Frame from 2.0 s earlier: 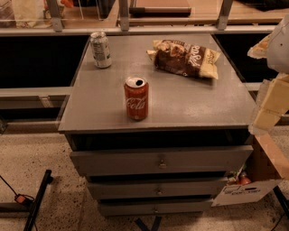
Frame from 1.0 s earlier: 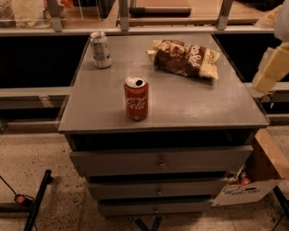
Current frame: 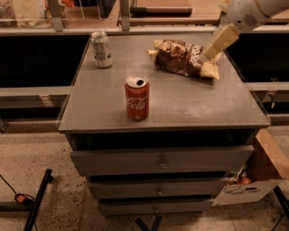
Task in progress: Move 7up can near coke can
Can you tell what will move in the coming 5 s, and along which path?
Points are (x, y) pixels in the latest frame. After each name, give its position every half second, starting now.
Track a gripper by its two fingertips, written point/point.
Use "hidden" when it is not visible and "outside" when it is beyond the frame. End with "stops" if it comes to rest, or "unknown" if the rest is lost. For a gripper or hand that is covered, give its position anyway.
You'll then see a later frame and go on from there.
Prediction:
robot gripper with yellow fingers: (202, 59)/(217, 4) (177, 58)/(193, 10) (152, 57)/(169, 16) (130, 56)/(149, 20) (115, 56)/(135, 21) (108, 59)/(128, 26) (105, 58)/(127, 28) (100, 59)/(124, 28) (97, 57)/(117, 31) (94, 55)/(107, 36) (92, 53)/(98, 41)

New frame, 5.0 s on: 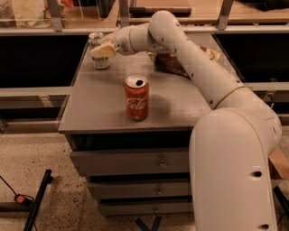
silver 7up can: (99, 51) (98, 51) (109, 51) (126, 54) (151, 67) (170, 80) (180, 92) (178, 96) (175, 95) (173, 94) (173, 95)
robot gripper with yellow fingers: (92, 53)/(98, 41) (93, 52)/(97, 42) (105, 52)/(109, 41) (125, 56)/(128, 44) (150, 70)/(153, 55) (171, 83)/(174, 66) (182, 97)/(185, 77) (180, 101)/(183, 80) (177, 101)/(180, 79) (175, 100)/(178, 78) (178, 109)/(180, 72)

